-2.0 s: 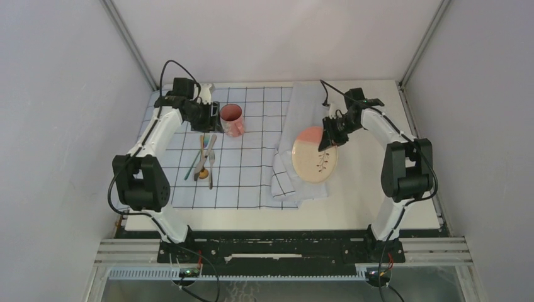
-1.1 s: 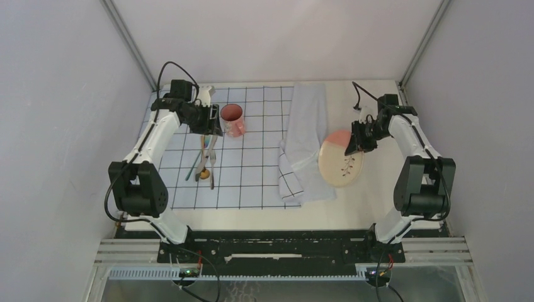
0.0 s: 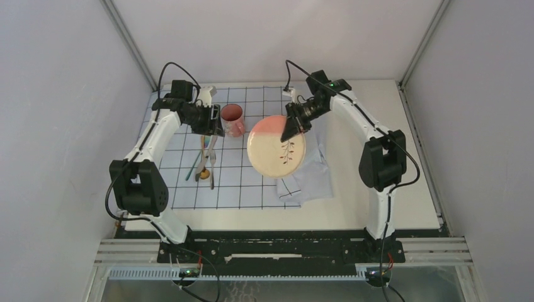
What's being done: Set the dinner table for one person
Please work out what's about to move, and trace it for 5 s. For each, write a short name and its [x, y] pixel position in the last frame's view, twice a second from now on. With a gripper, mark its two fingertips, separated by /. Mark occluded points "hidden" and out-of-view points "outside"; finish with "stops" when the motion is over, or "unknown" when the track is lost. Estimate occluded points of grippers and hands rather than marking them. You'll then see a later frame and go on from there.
pink and cream plate: [276, 146] [266, 155] [256, 164] [251, 171] [257, 173] [259, 174] [256, 174] [258, 175] stops
robot's left gripper: [212, 134]/[224, 135] [213, 137]/[225, 137] [211, 137]/[224, 138] [211, 138]/[223, 139] [211, 139]/[223, 140] [211, 140]/[223, 141] [211, 140]/[223, 141] [211, 141]/[223, 143] stops
robot's right gripper: [282, 140]/[283, 140] [261, 159]/[262, 159] [257, 163]/[258, 163] [253, 164]/[254, 164] [264, 168]/[265, 168] [263, 167]/[264, 167] [260, 168]/[261, 168] [262, 170]/[267, 170] [263, 166]/[270, 165] [274, 152]/[283, 148] [297, 159]/[307, 155]

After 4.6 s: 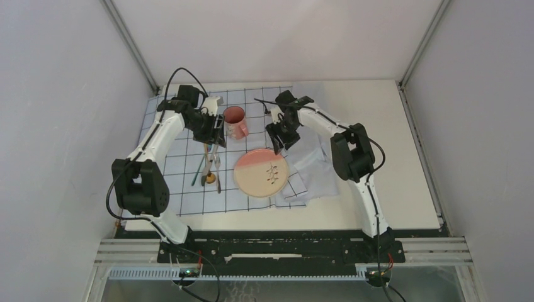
light blue checked tablecloth: [235, 148] [235, 148] [235, 148] [235, 148] [235, 148] [236, 148] [237, 148] [238, 148] [248, 148] [266, 147] [275, 147]
robot's right gripper: [277, 153]/[287, 148] [300, 168]/[309, 164] [299, 182]/[307, 180] [299, 184]/[307, 182] [298, 184]/[305, 183] [297, 186]/[301, 186] [301, 183]/[301, 183] [319, 161]/[319, 161] [372, 149]/[372, 149] [434, 155]/[434, 155] [441, 168]/[441, 168]

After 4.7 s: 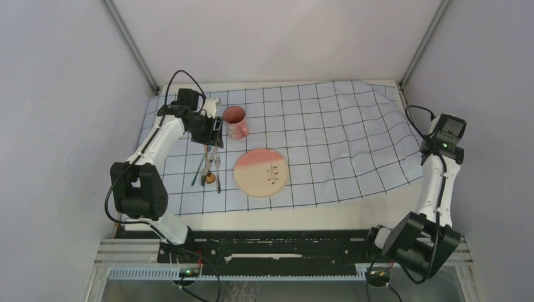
robot's left gripper: [211, 144]/[223, 146] [210, 145]/[223, 148] [211, 147]/[224, 150] [214, 148]/[226, 152] [215, 150]/[227, 154] [216, 150]/[228, 154] [215, 150]/[227, 154] [196, 144]/[209, 145] stops
robot's right gripper: [439, 164]/[439, 164] [446, 165]/[446, 165] [437, 186]/[437, 186] [445, 187]/[445, 187] [446, 189]/[446, 189] [445, 190]/[459, 189] [396, 141]/[396, 141] [356, 173]/[356, 173] [351, 176]/[351, 176] [349, 181]/[349, 181] [347, 191]/[347, 191]

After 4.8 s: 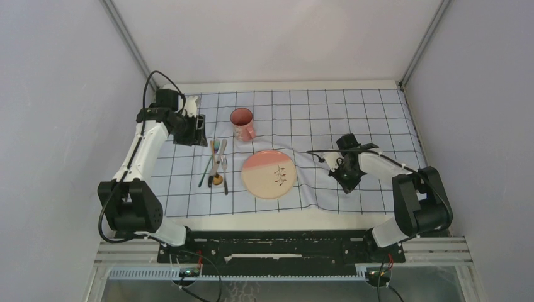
robot's left gripper: [193, 144]/[207, 145] [193, 144]/[207, 145] [193, 145]/[207, 146] [193, 146]/[207, 147] [193, 148]/[207, 149] [186, 146]/[201, 146] [184, 147]/[199, 147] [182, 148]/[198, 148] [182, 149]/[198, 149] [182, 151]/[198, 152] [183, 153]/[199, 154]
robot's right gripper: [345, 192]/[345, 192] [357, 183]/[357, 183] [354, 183]/[354, 183] [358, 184]/[358, 184] [342, 143]/[345, 140] [279, 107]/[287, 100] [262, 111]/[272, 102] [255, 106]/[264, 97] [248, 113]/[257, 105] [248, 114]/[254, 108] [251, 115]/[251, 115]

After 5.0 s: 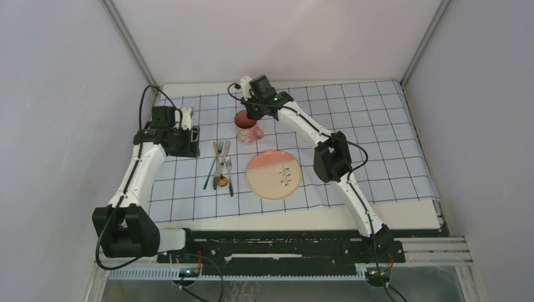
pink and cream plate: [274, 174] [273, 171] [273, 167] [273, 163] stops
pink mug: [248, 127] [248, 124] [248, 120] [249, 116] [254, 117] [282, 103] [317, 87] [321, 87] [344, 81] [354, 87] [351, 96]
silver fork: [229, 176] [230, 172] [230, 167] [230, 162] stops
gold spoon: [219, 166] [220, 162] [221, 157] [222, 151] stops
pink-handled knife: [221, 164] [222, 160] [222, 155] [223, 150] stops
teal utensil: [214, 164] [214, 160] [215, 155] [216, 150] stops
robot's right gripper: [251, 115]/[251, 115] [254, 114]/[254, 114] [257, 108]/[257, 108] [258, 104]/[258, 104] [259, 106]/[259, 106] [282, 93]/[282, 93] [329, 79]/[329, 79] [332, 80]/[332, 80] [357, 73]/[357, 73] [365, 82]/[365, 82] [362, 95]/[362, 95]

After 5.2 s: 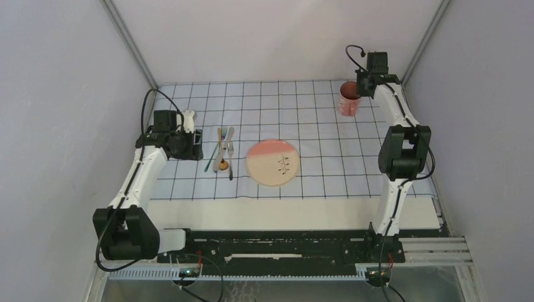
pink mug: [350, 98] [348, 99] [344, 107] stops
robot's right gripper: [362, 92]/[362, 92] [358, 99]/[358, 99] [354, 104]/[354, 104] [349, 102]/[354, 102] [360, 60]/[372, 60] [330, 42]/[351, 33] [340, 47]/[360, 38] [368, 42]/[389, 36] [406, 42]/[429, 38] [404, 46]/[427, 42] [372, 24]/[399, 18]

